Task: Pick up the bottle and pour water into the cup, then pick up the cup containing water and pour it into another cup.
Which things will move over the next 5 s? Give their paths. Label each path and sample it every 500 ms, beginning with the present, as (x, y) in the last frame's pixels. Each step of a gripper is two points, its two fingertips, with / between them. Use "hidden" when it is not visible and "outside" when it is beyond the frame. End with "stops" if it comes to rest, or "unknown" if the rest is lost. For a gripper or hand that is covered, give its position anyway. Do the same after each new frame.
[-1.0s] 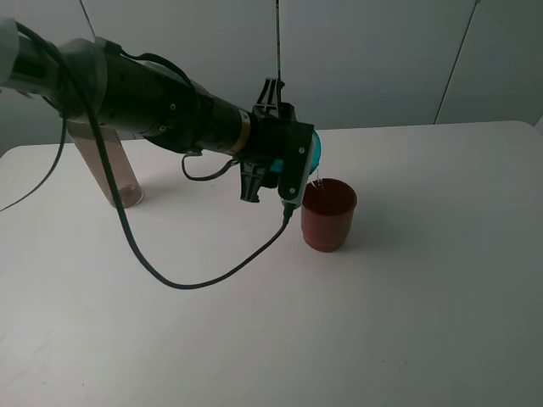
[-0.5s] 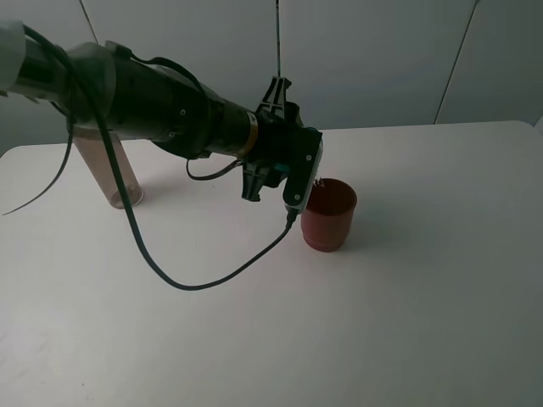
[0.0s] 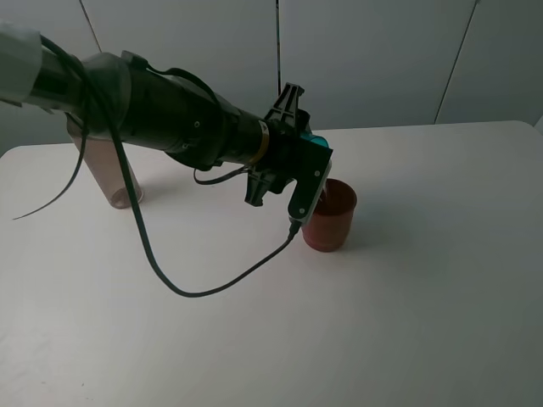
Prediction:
teal translucent cup: (302, 151) (303, 150) (305, 151) (307, 153) (308, 153) (308, 153) (294, 139) (279, 125) (264, 111) (222, 100) (224, 132)
black robot gripper: (301, 172)/(311, 131) (301, 171)/(312, 130) (301, 171)/(316, 133) (301, 171)/(321, 134) (300, 170)/(323, 134) (300, 169)/(325, 134) (294, 157)/(305, 121) (287, 145)/(284, 107) (281, 133)/(264, 93) (252, 111)/(220, 90) (253, 140)/(222, 120)

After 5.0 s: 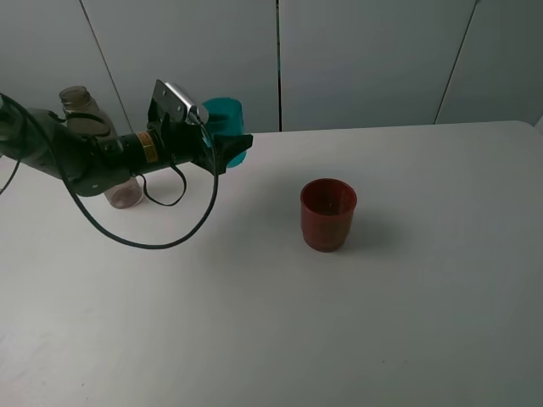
teal translucent cup: (224, 132) (225, 156) (228, 175) (229, 178) (230, 181) stops
black robot gripper: (253, 140)/(222, 120) (253, 163)/(230, 144) (255, 179)/(234, 158) (257, 171)/(235, 147) (259, 164)/(236, 136) (243, 113)/(234, 98) outside outside outside outside outside

